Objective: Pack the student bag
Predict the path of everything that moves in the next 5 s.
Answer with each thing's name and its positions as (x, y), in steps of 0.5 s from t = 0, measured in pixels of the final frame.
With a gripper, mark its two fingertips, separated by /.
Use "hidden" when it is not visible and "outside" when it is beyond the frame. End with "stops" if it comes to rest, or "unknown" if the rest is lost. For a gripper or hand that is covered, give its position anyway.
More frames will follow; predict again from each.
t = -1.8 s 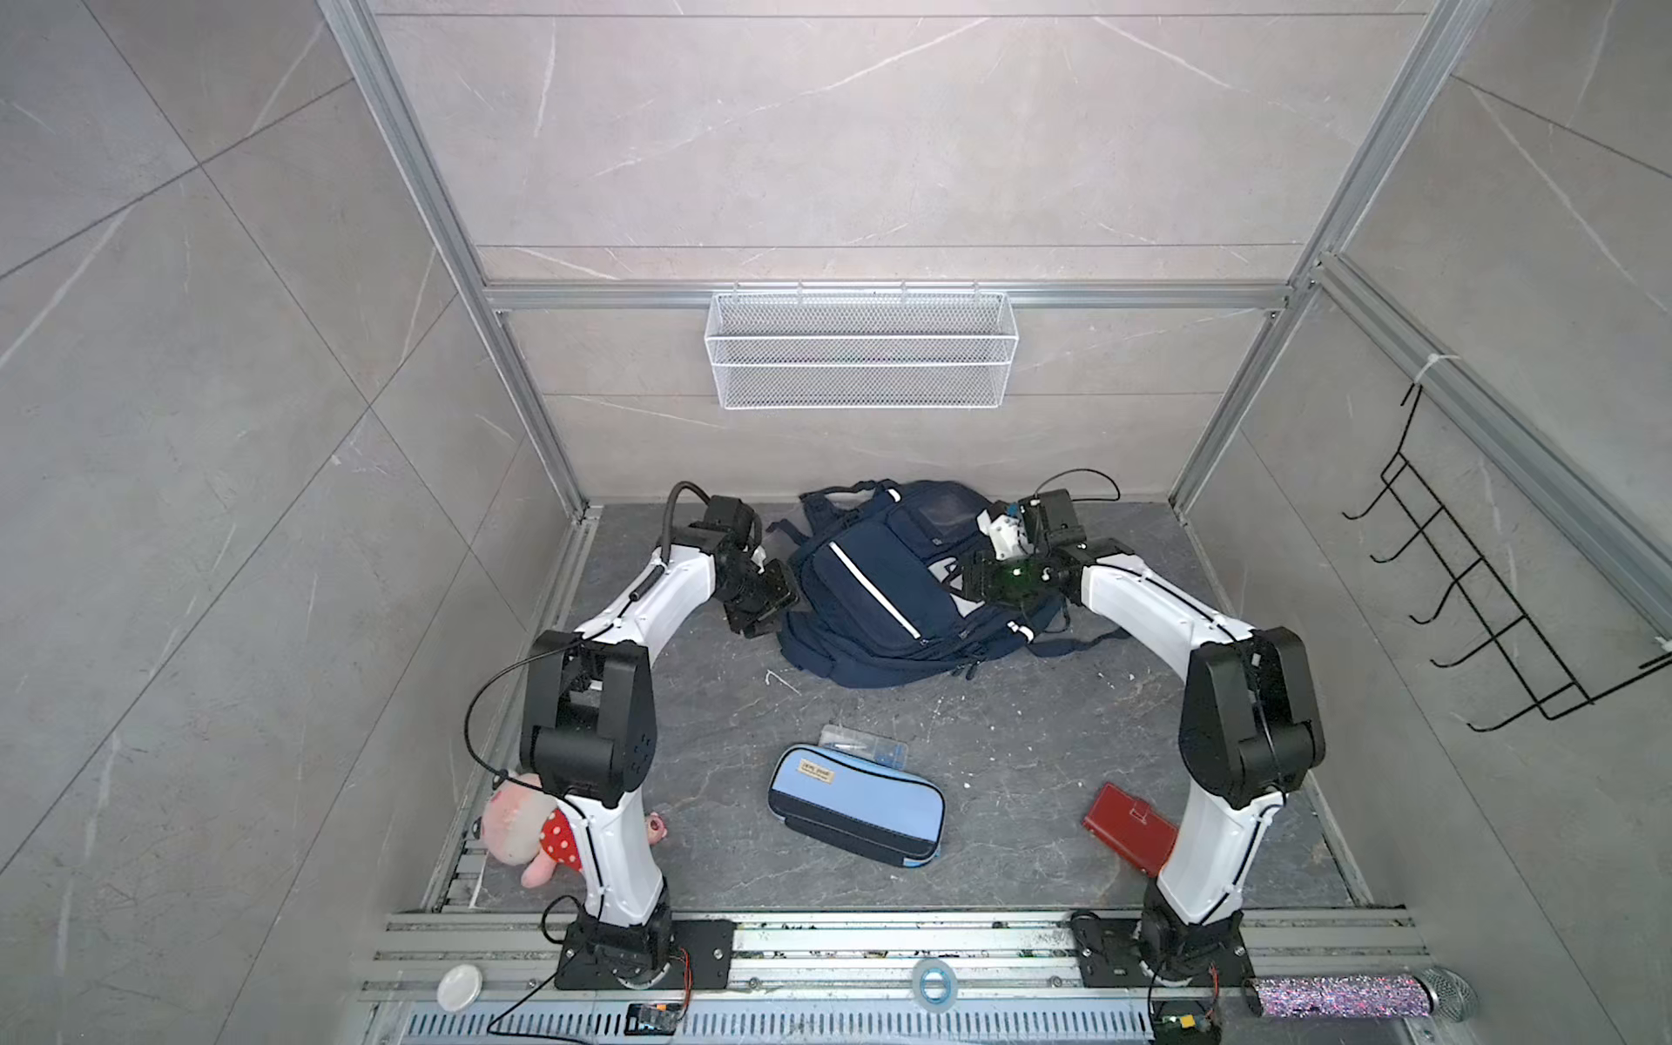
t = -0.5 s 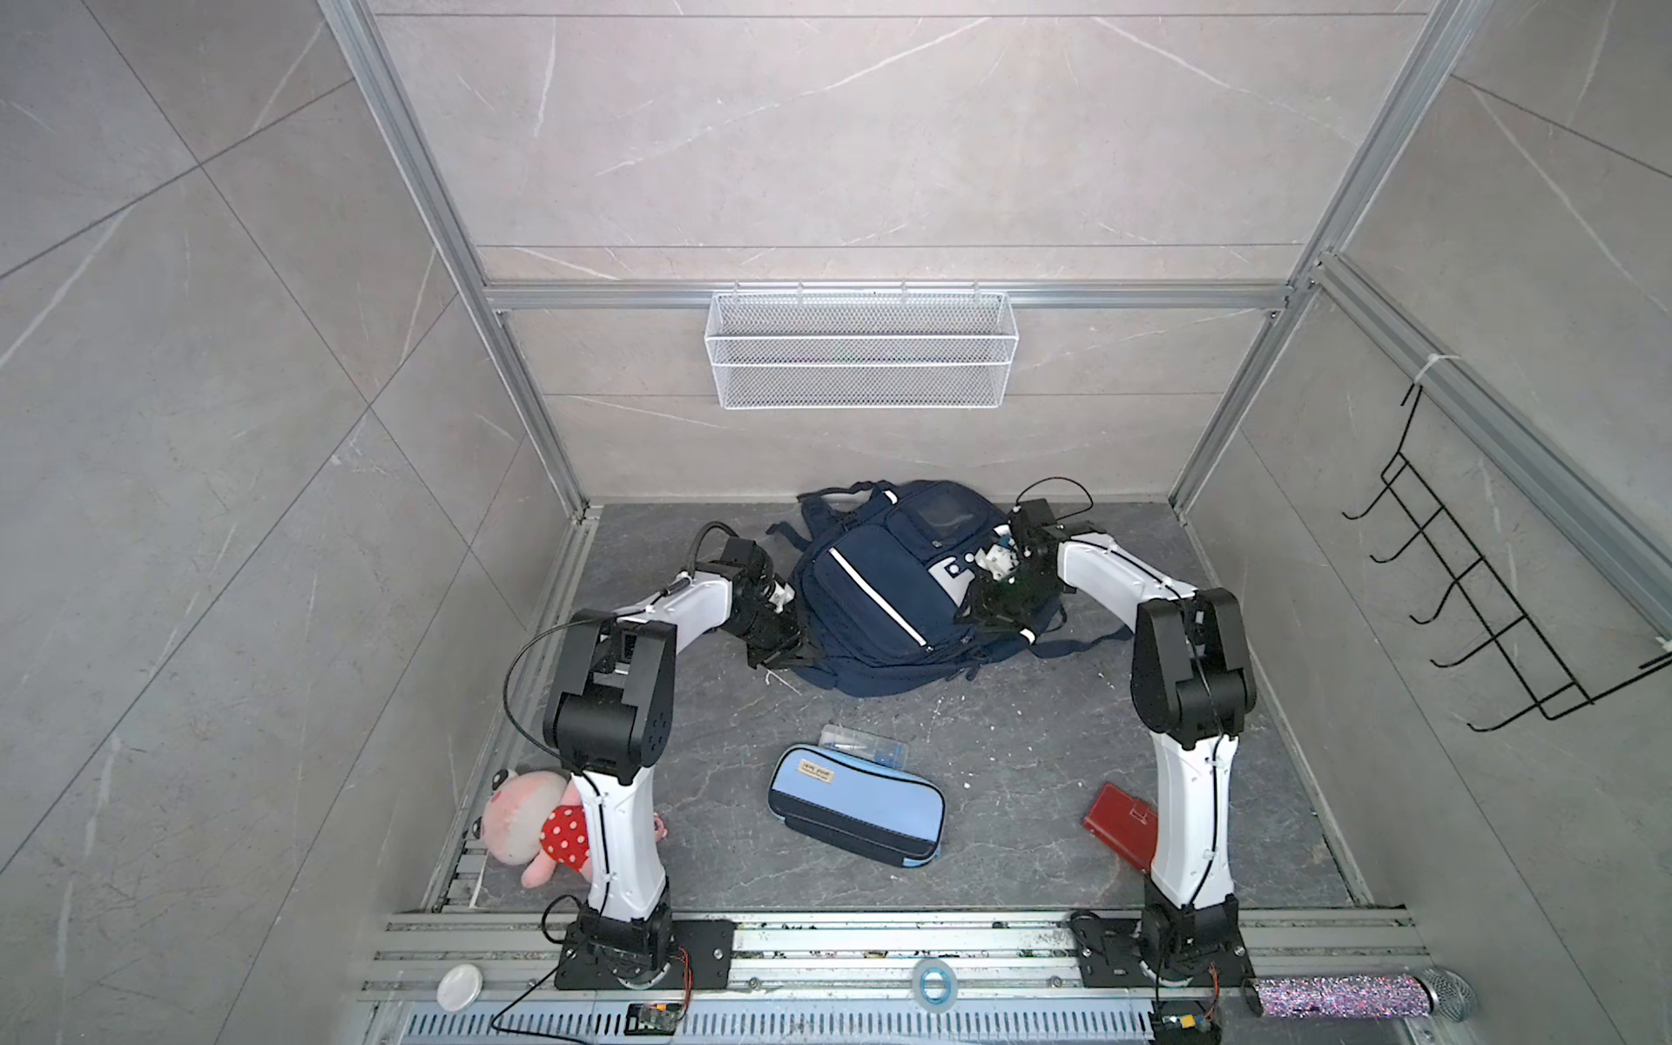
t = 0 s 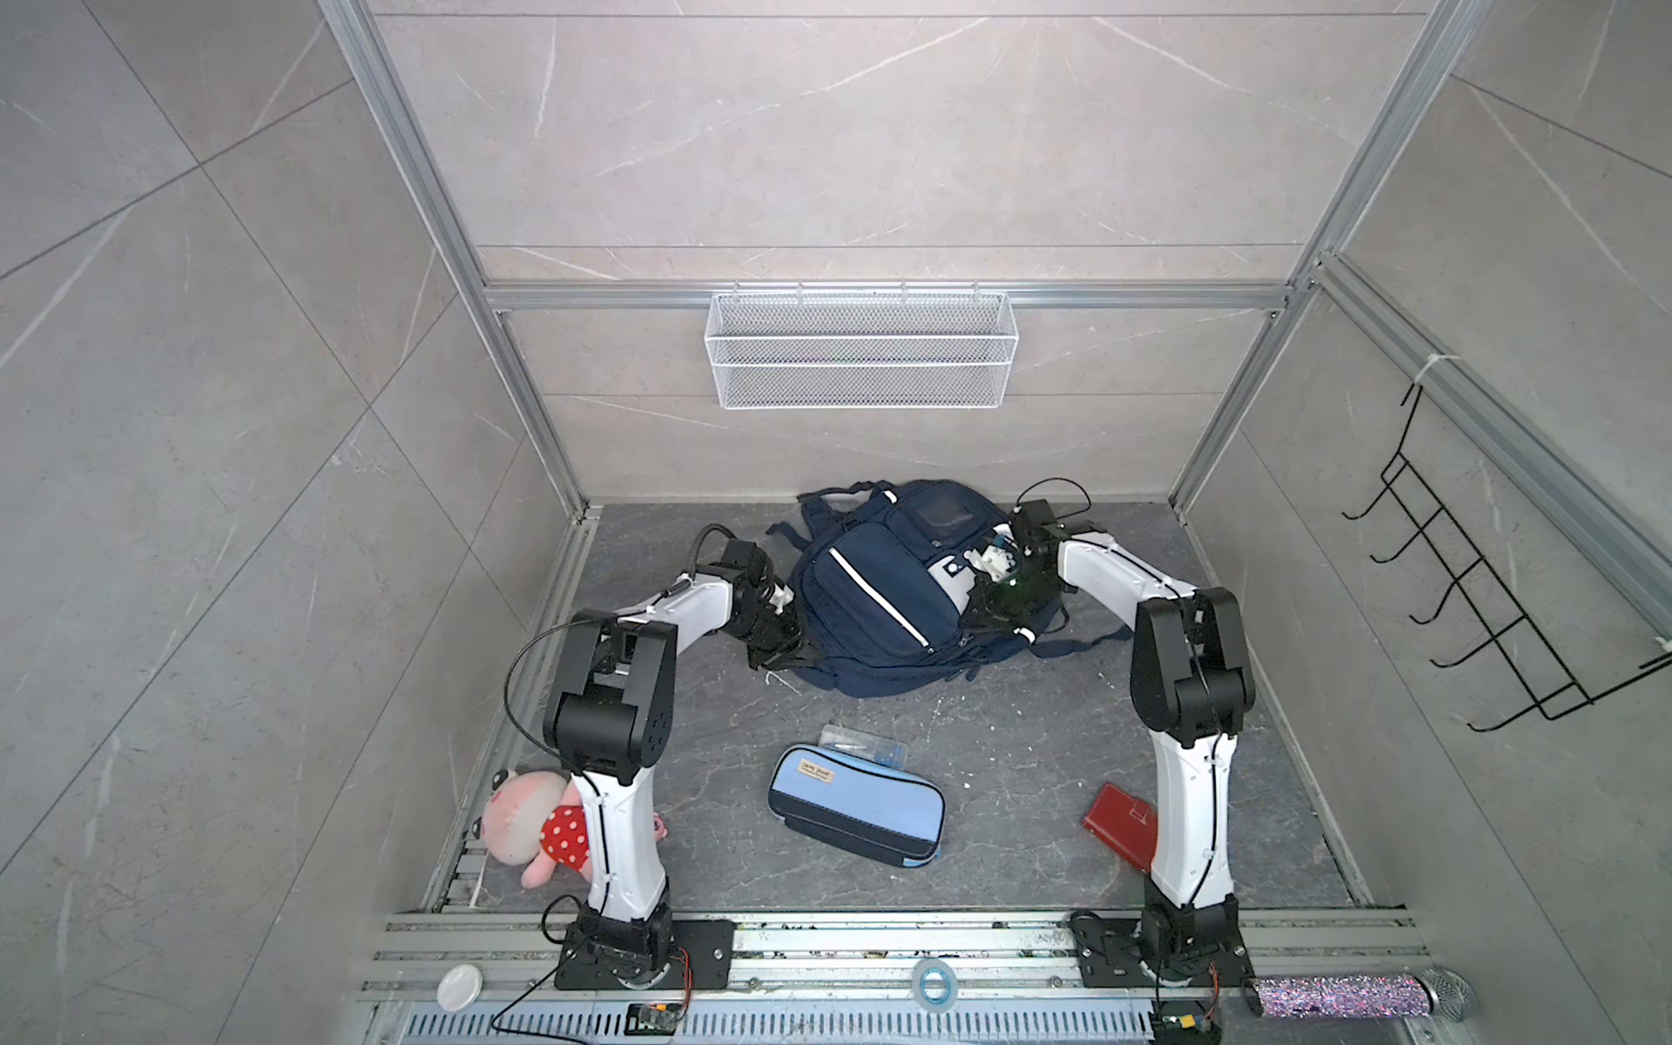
robot's left gripper: (815, 664)/(824, 658) (820, 661)/(820, 661) (828, 656)/(828, 656) (825, 644)/(825, 644) (814, 643)/(832, 632) (806, 657)/(826, 649) (865, 638)/(892, 638) (853, 664)/(880, 674) (853, 669)/(874, 676) (863, 665)/(885, 671) (856, 683)/(872, 686)
robot's right gripper: (959, 628)/(967, 630) (963, 634)/(964, 634) (891, 651)/(892, 651) (855, 633)/(857, 633) (854, 630)/(856, 630) (851, 627)/(879, 624) (957, 616)/(996, 629) (958, 621)/(997, 633) (956, 619)/(995, 631) (958, 636)/(996, 648) (966, 629)/(1004, 642)

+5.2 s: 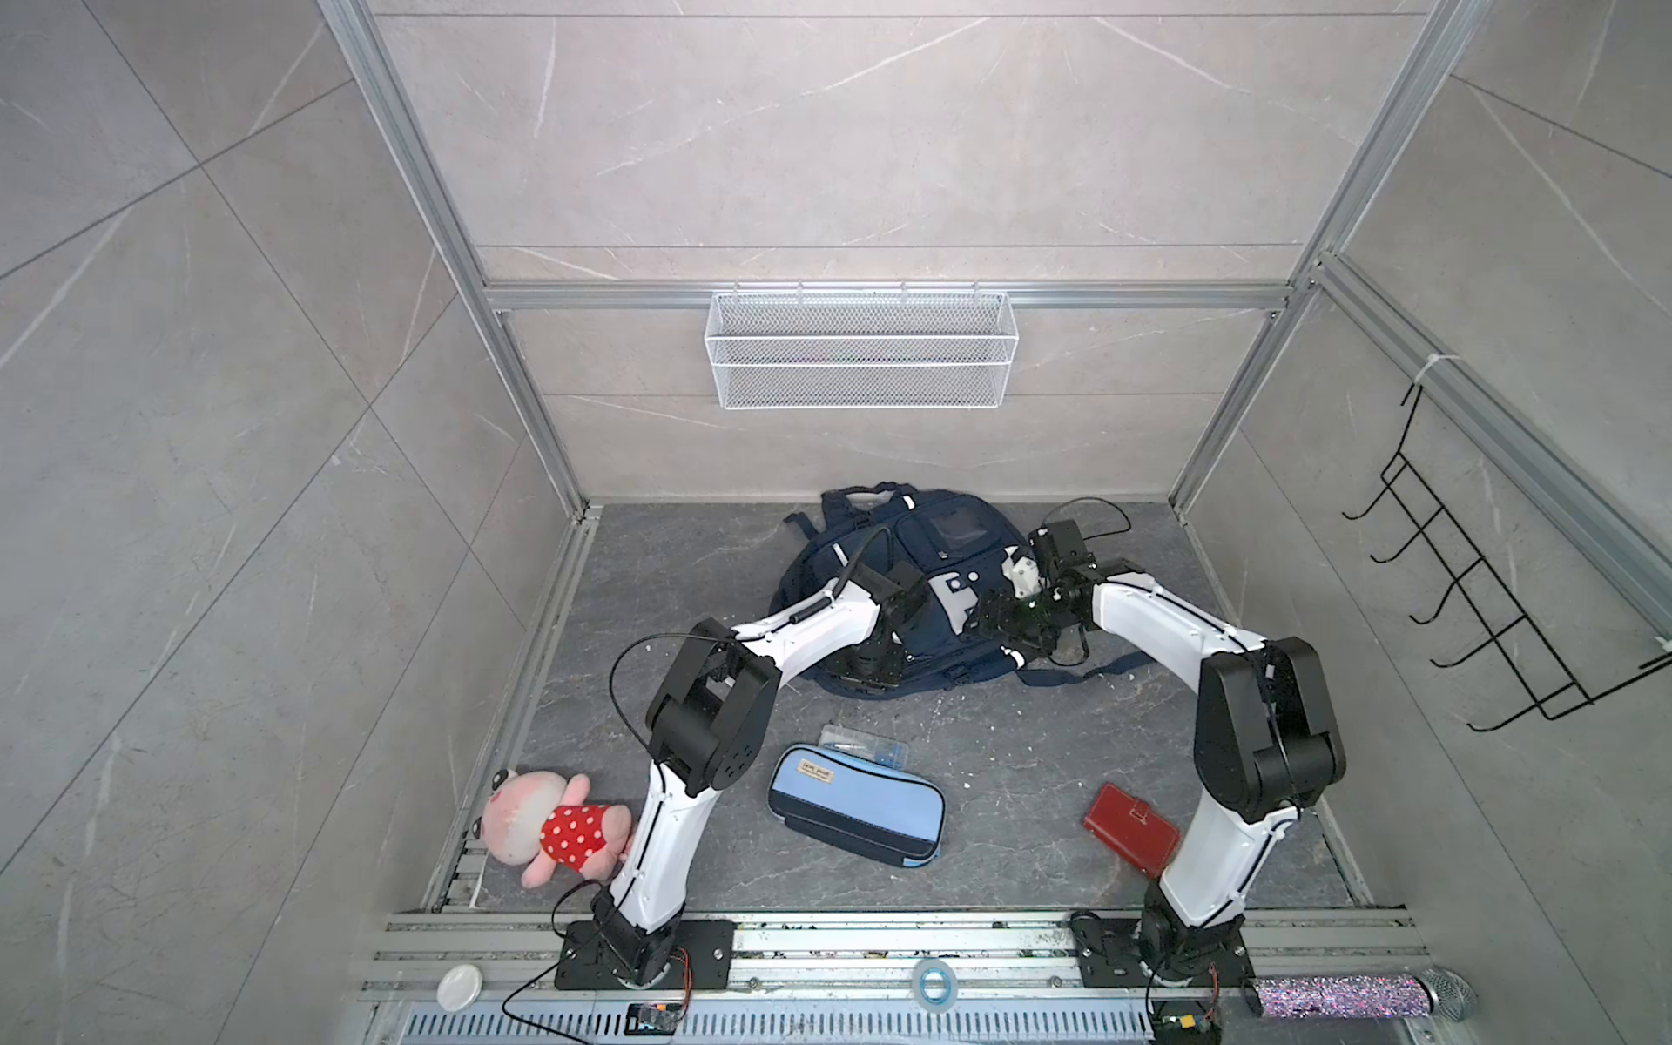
robot's left gripper: (854, 686)/(866, 689) (832, 679)/(832, 679) (819, 681)/(836, 680) (824, 680)/(825, 680) (809, 647)/(810, 647) (813, 630)/(813, 630) (806, 630)/(806, 630) (790, 617)/(790, 617) (771, 574)/(772, 574) (799, 638)/(821, 636) (803, 657)/(821, 654)
robot's right gripper: (965, 631)/(1001, 643) (964, 628)/(1001, 640) (966, 626)/(1003, 638) (969, 622)/(1006, 634) (880, 622)/(920, 604) (854, 663)/(883, 638) (862, 661)/(875, 651) (906, 644)/(906, 644) (962, 651)/(971, 646) (943, 656)/(972, 639) (935, 651)/(966, 634)

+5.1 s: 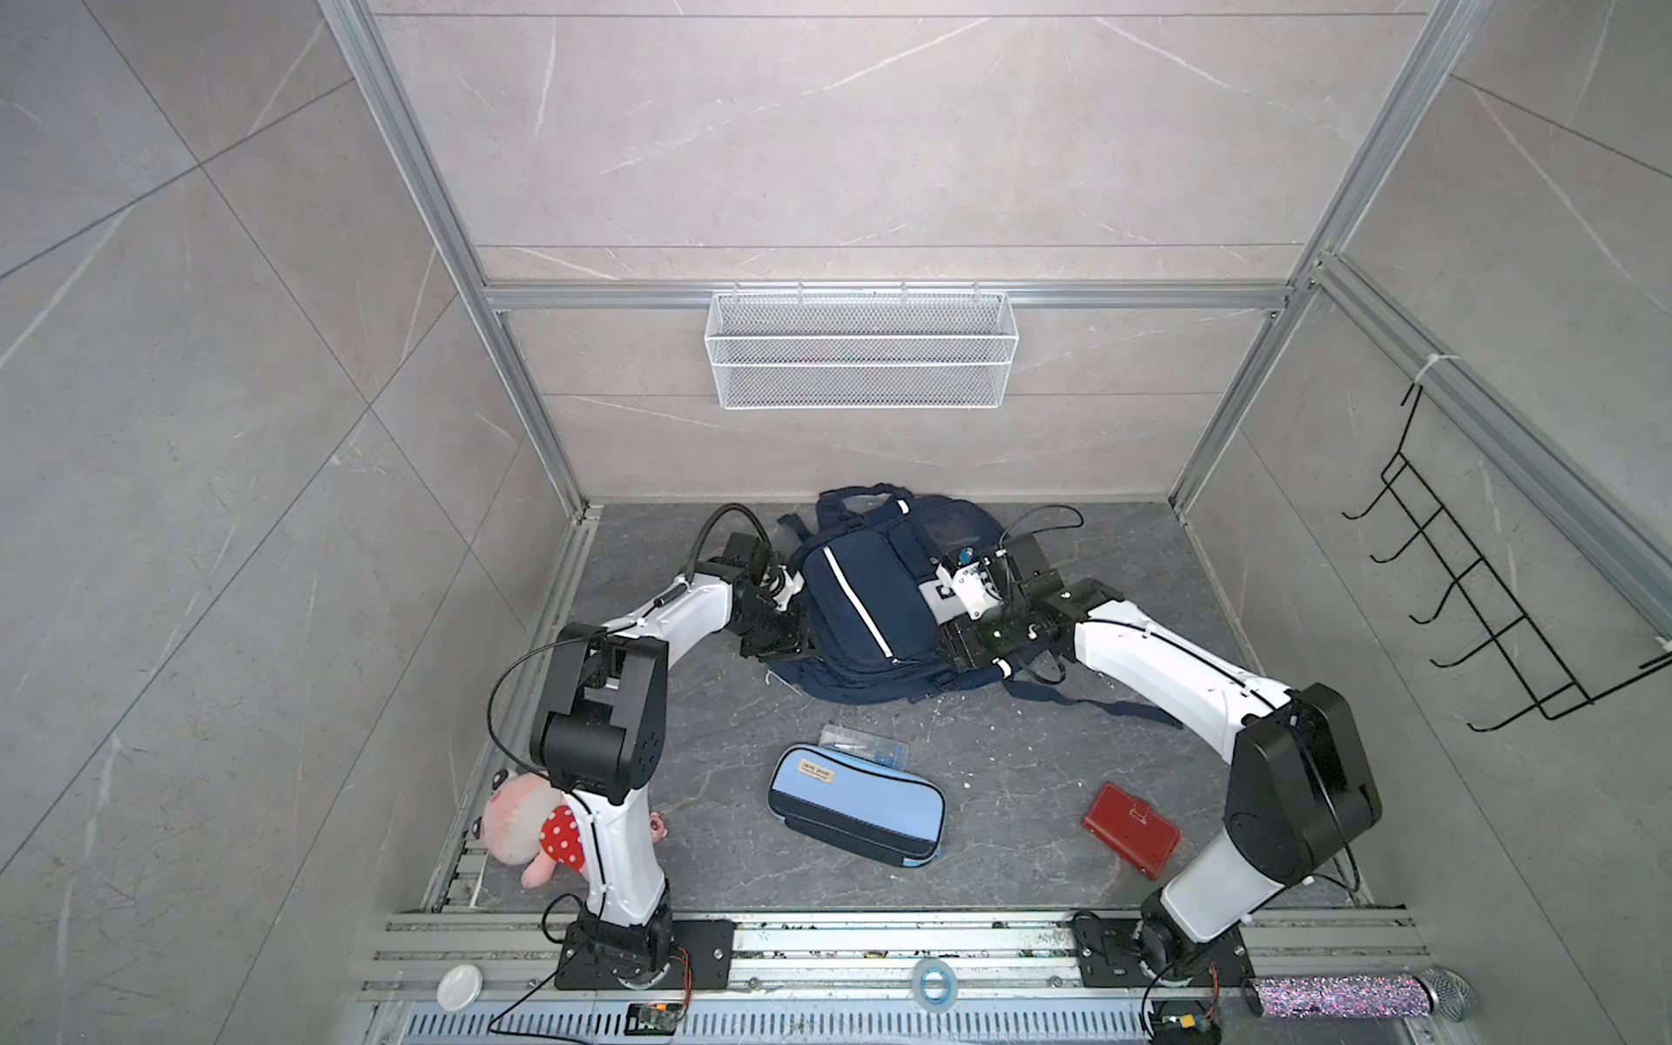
navy blue backpack: (901, 598) (901, 598) (887, 607) (881, 608) (885, 613) (888, 619) (908, 613) (927, 608) (935, 604) (939, 600) (946, 595)
robot's left gripper: (803, 657)/(821, 654) (816, 658)/(817, 657) (810, 630)/(810, 630) (816, 598)/(817, 598) (816, 595)/(816, 595) (779, 578)/(780, 578) (783, 549)/(783, 548) (819, 525)/(819, 525) (848, 521)/(848, 521) (852, 522)/(852, 521) (756, 521)/(799, 499)
robot's right gripper: (935, 651)/(966, 634) (935, 651)/(966, 634) (886, 650)/(924, 620) (851, 646)/(884, 611) (862, 623)/(864, 622) (888, 623)/(891, 620) (929, 593)/(932, 591) (948, 560)/(951, 558) (949, 547)/(952, 545) (951, 542)/(954, 540) (964, 543)/(967, 542)

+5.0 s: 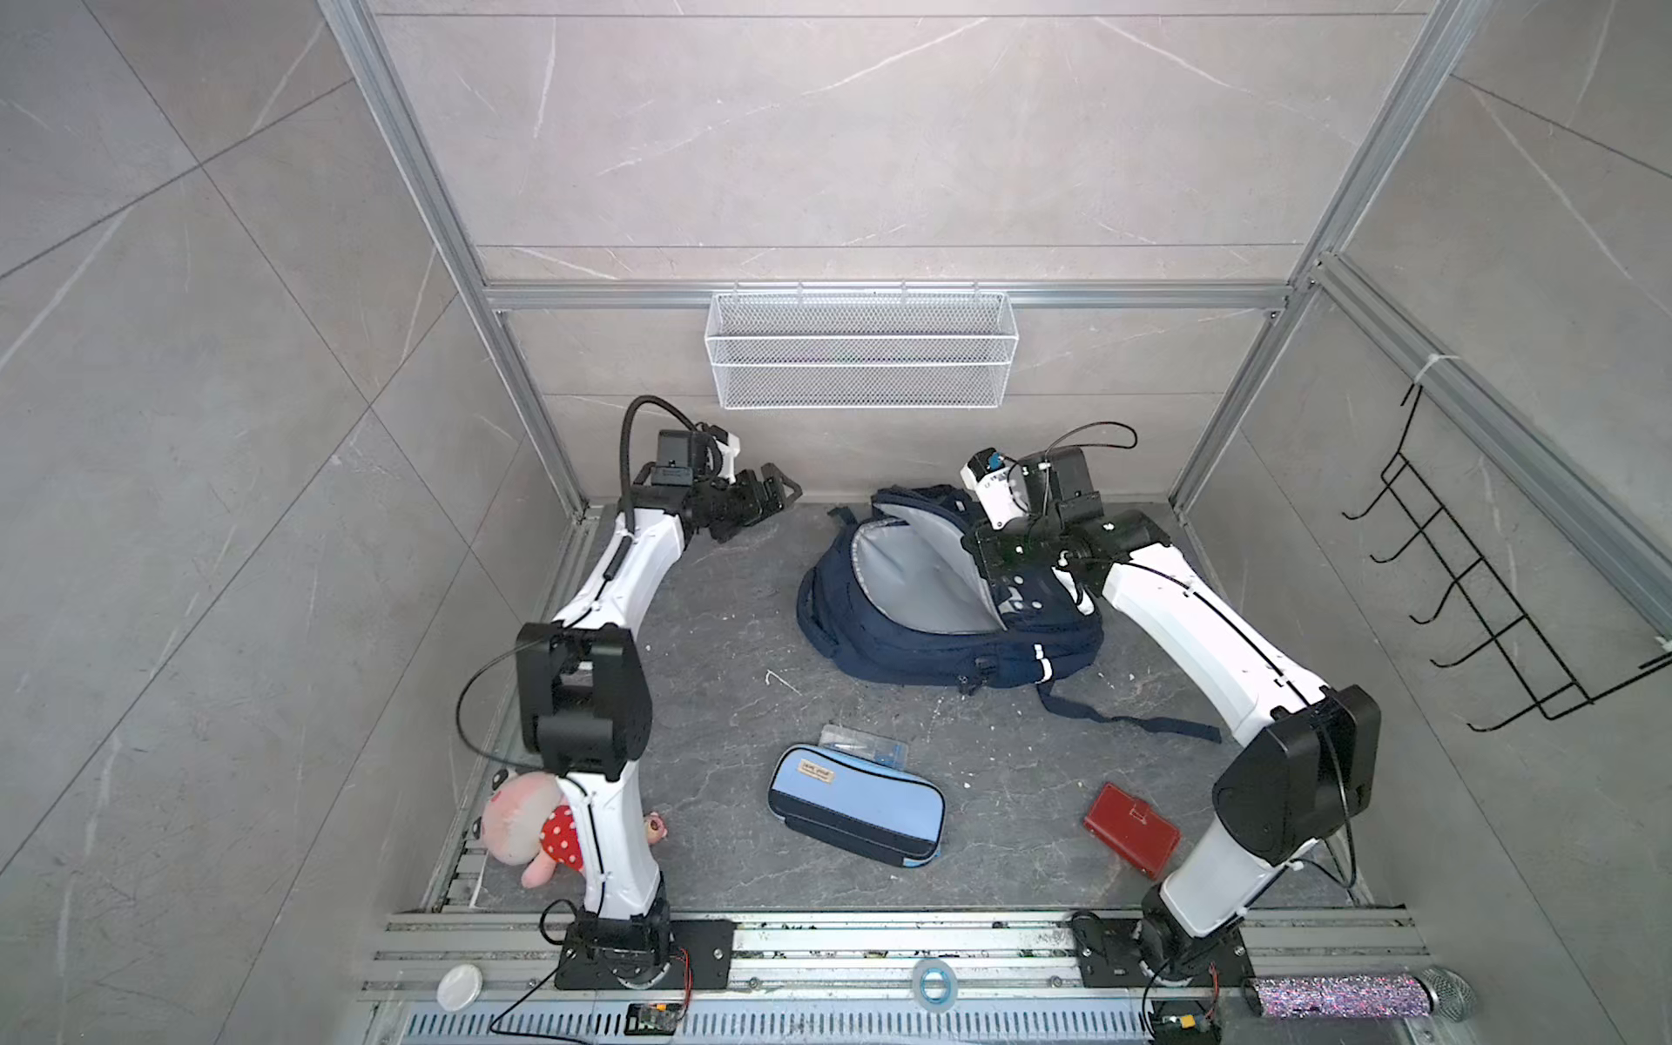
light blue pencil case: (857, 805) (857, 805) (859, 805) (877, 805) (837, 708) (804, 615) (840, 586) (861, 557) (893, 567) (930, 574) (942, 575)
robot's left gripper: (760, 517)/(801, 494) (751, 752)/(810, 733) (754, 844)/(800, 810) (811, 831)/(833, 813) (817, 789)/(819, 788) (756, 601)/(758, 599) (801, 571)/(803, 570) (811, 539)/(813, 538) (849, 557)/(850, 555) (900, 556)/(901, 555) (908, 565)/(927, 550)
robot's right gripper: (964, 543)/(968, 541) (952, 558)/(956, 557) (950, 561)/(953, 560) (947, 565)/(950, 564) (954, 567)/(956, 566) (953, 570)/(955, 569) (947, 572)/(950, 571) (943, 573)/(945, 572) (940, 569)/(943, 567) stops

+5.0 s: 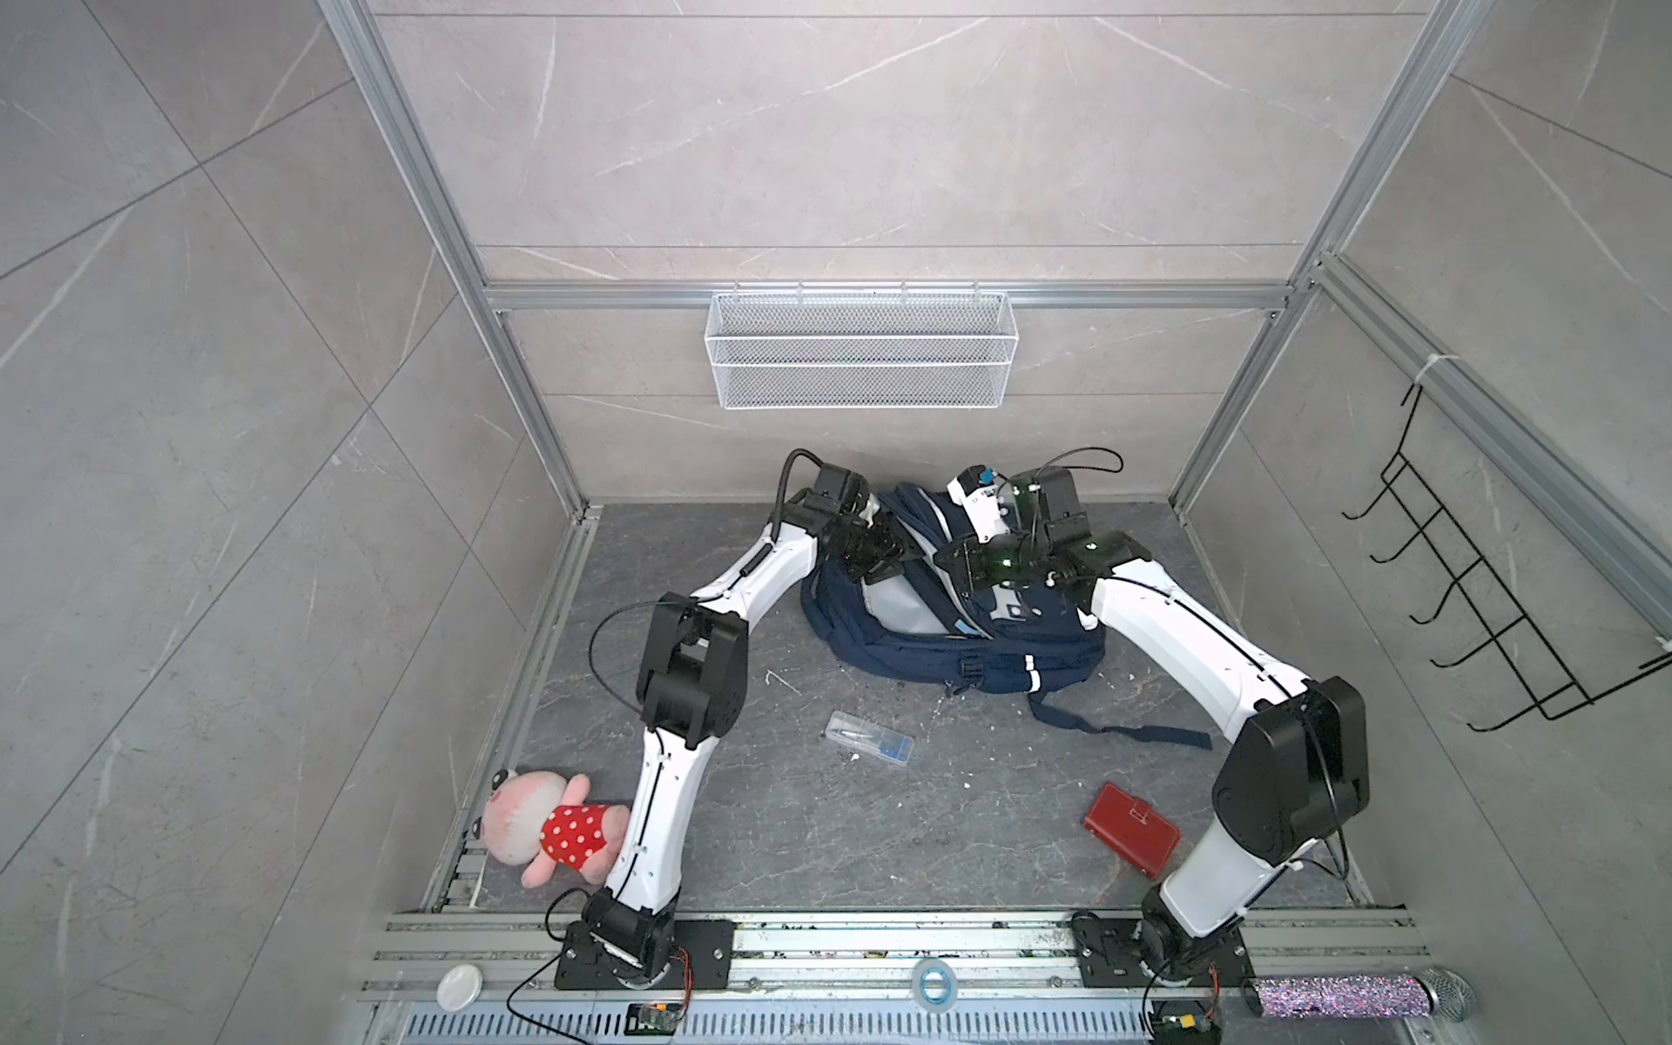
robot's left gripper: (906, 568)/(926, 553) (899, 566)/(910, 555) (908, 568)/(918, 556) (954, 558)/(962, 546) (901, 571)/(919, 541) (817, 568)/(846, 537) (835, 585)/(867, 561) (851, 598)/(854, 595) (871, 643)/(876, 641) (838, 677)/(868, 666) (823, 595)/(847, 577)
robot's right gripper: (934, 560)/(937, 559) (932, 562)/(935, 561) (928, 564)/(931, 564) (926, 566)/(929, 566) (929, 568)/(931, 568) (935, 579)/(938, 579) (929, 602)/(961, 603) (1060, 650)/(1095, 685) (1045, 611)/(1069, 638) (1035, 579)/(1064, 605) (1033, 586)/(1059, 609)

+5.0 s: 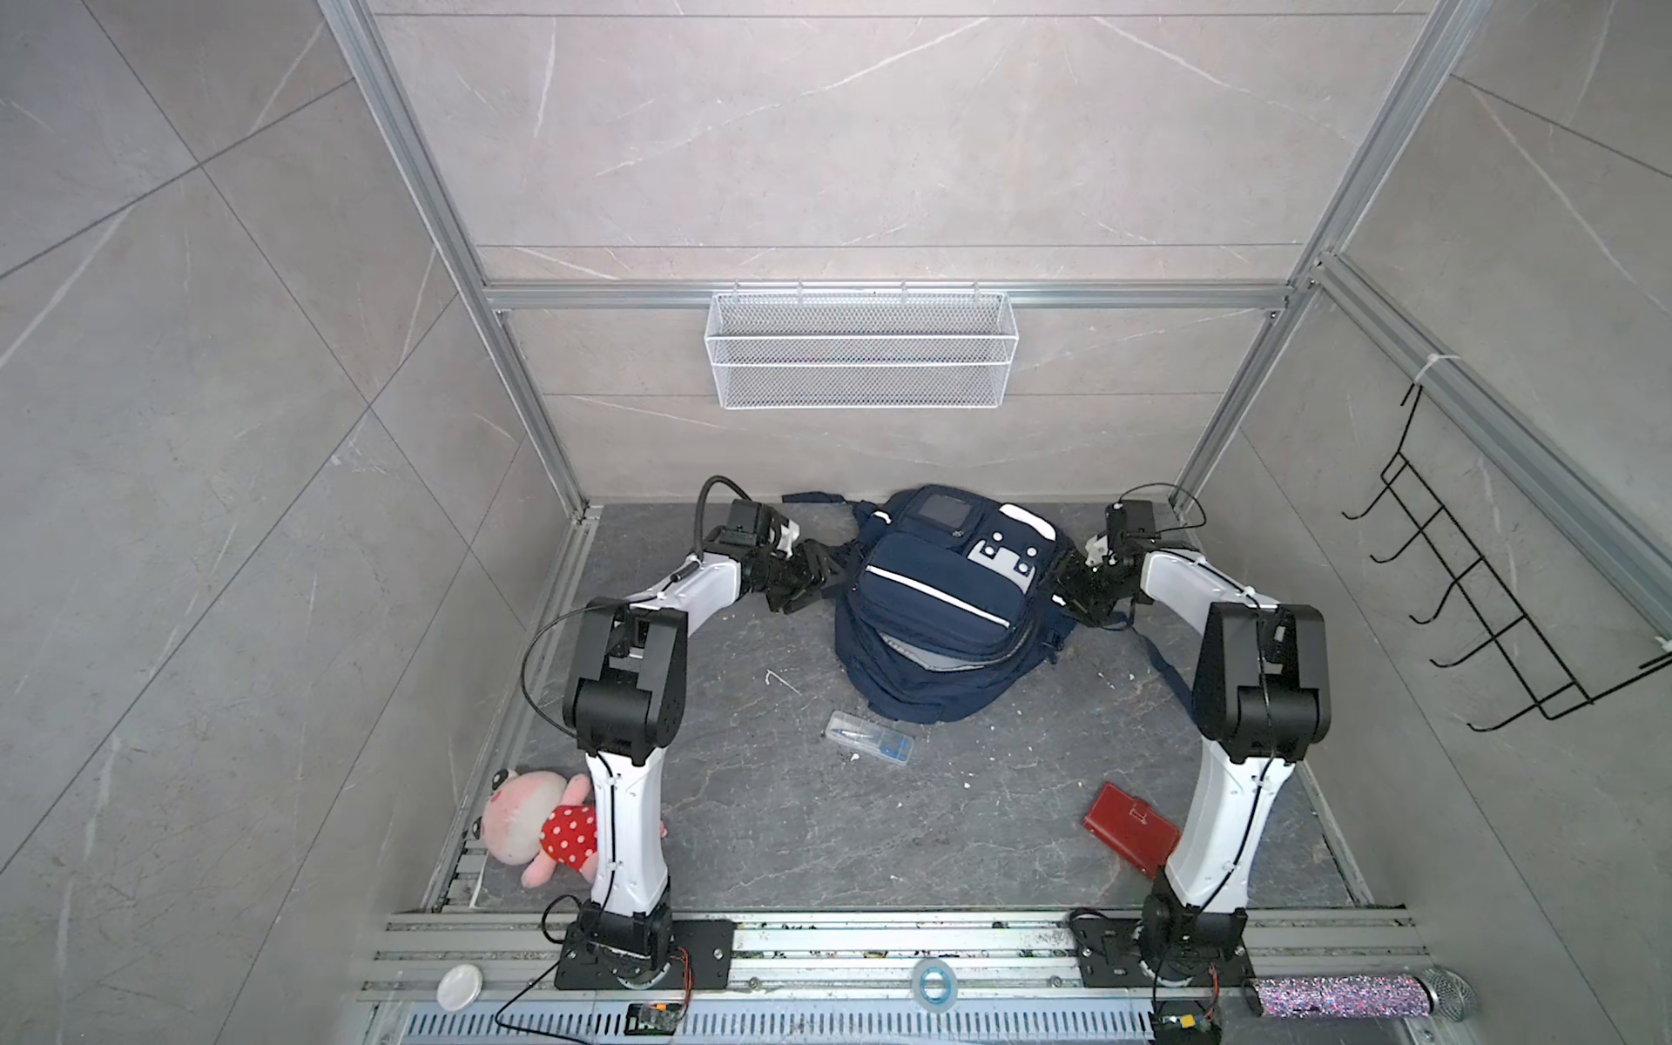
navy blue backpack: (954, 601) (938, 603) (907, 617) (900, 617) (891, 611) (879, 597) (870, 585) stops
robot's left gripper: (823, 595)/(847, 577) (883, 680)/(905, 668) (806, 651)/(841, 628) (779, 662)/(819, 629) (792, 666)/(826, 632) (793, 693)/(823, 659) (786, 622)/(822, 583) (792, 629)/(818, 597) (802, 623)/(816, 604) (810, 618)/(820, 602) (820, 600)/(821, 597)
robot's right gripper: (1033, 586)/(1059, 609) (999, 542)/(1020, 555) (934, 502)/(969, 517) (958, 591)/(1003, 602) (966, 671)/(999, 683) (950, 616)/(970, 622) (950, 616)/(974, 623) (948, 614)/(974, 621) (941, 607)/(972, 615) (939, 608)/(973, 613) (924, 582)/(964, 573)

